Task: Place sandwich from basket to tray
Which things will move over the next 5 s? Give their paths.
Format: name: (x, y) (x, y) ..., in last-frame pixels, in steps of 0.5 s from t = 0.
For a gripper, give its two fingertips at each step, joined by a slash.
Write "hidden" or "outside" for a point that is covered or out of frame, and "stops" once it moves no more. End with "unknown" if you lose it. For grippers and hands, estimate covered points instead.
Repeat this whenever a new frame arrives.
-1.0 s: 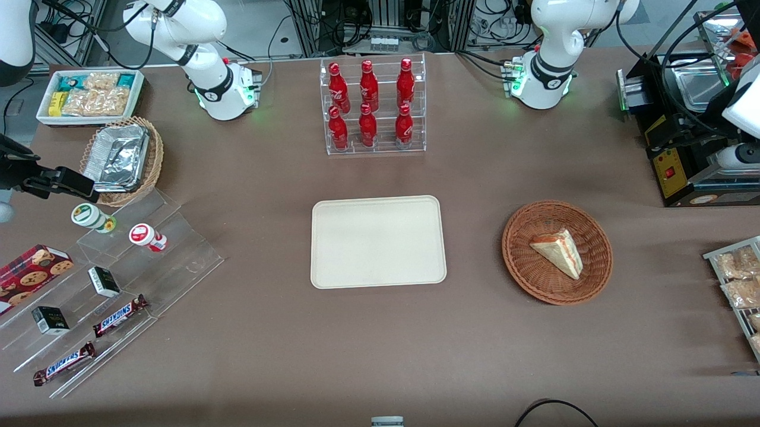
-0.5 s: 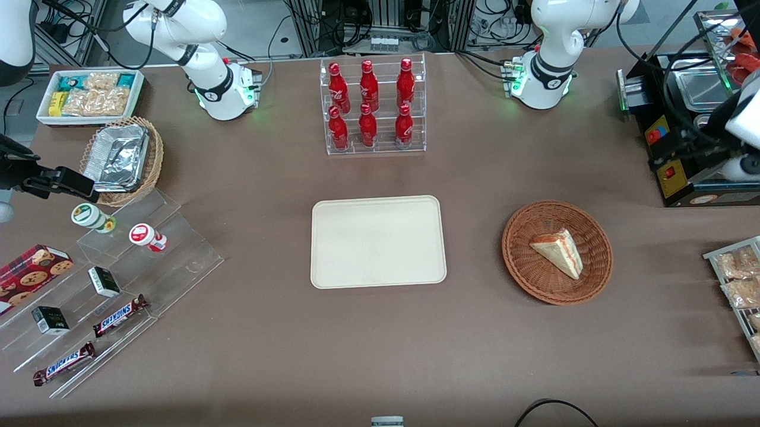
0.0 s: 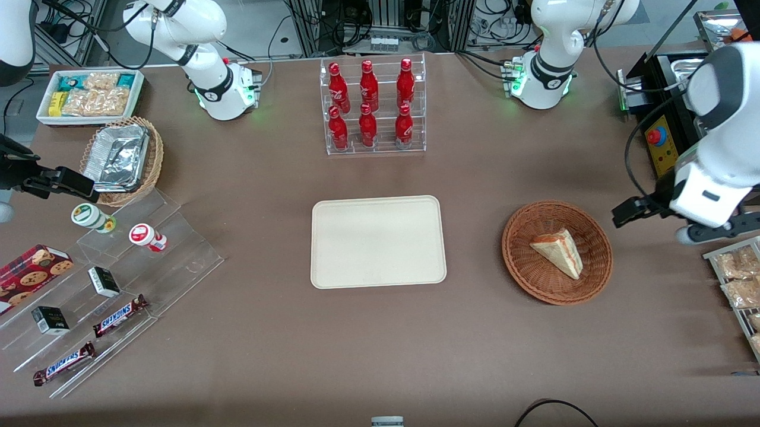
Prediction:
triangular sandwich: (560, 253) (560, 253) (560, 253) (560, 253) (562, 253) (565, 257) (543, 260) (475, 257) (426, 259) (393, 252) (379, 236)
gripper: (617, 224)/(658, 214) (583, 244)/(611, 226) (562, 243)/(586, 224) (554, 251)/(577, 231) (553, 249)/(565, 239) (570, 249)/(576, 244) (540, 245)/(546, 242) (469, 241)/(476, 239) (414, 243)/(420, 242) (387, 237)/(392, 237) (376, 221)/(381, 221)

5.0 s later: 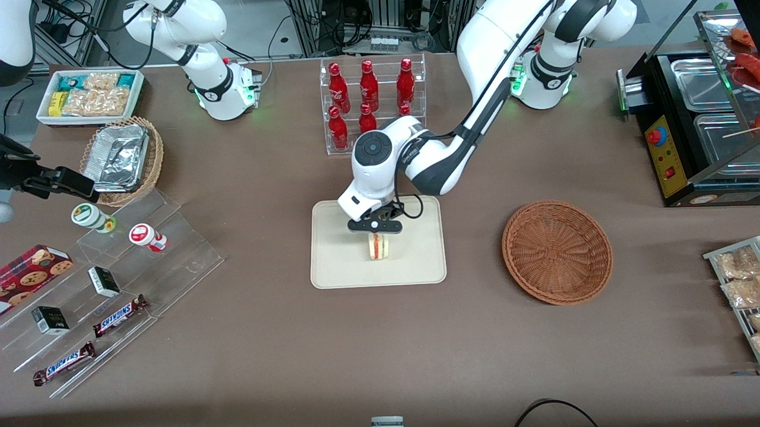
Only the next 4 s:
gripper: (376, 221)/(381, 221) (379, 220)/(384, 220) (375, 220)/(389, 221) (359, 227)/(394, 226) (429, 228)/(470, 219) (518, 201)/(564, 193) (608, 182)/(659, 178) (666, 167)/(719, 166) (664, 157)/(717, 157)

